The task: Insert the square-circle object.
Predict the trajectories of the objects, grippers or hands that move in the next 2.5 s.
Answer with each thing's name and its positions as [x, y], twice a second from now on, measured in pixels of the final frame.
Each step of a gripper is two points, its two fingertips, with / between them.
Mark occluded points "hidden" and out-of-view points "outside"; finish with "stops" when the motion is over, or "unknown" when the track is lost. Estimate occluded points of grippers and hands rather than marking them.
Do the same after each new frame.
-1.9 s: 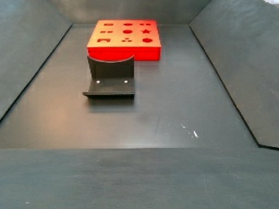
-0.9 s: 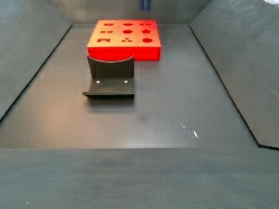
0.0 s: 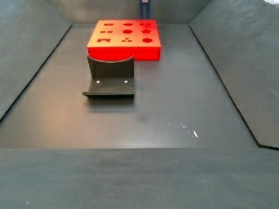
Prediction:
blue two-pronged square-circle peg: [145, 6] [143, 7] [145, 9] [145, 11] [145, 16] [143, 24]
robot gripper: [145, 3]/[145, 1] [143, 6]/[143, 3] [145, 6]/[145, 4] [146, 9]/[145, 7] [145, 14]/[145, 12] [143, 23]/[143, 21]

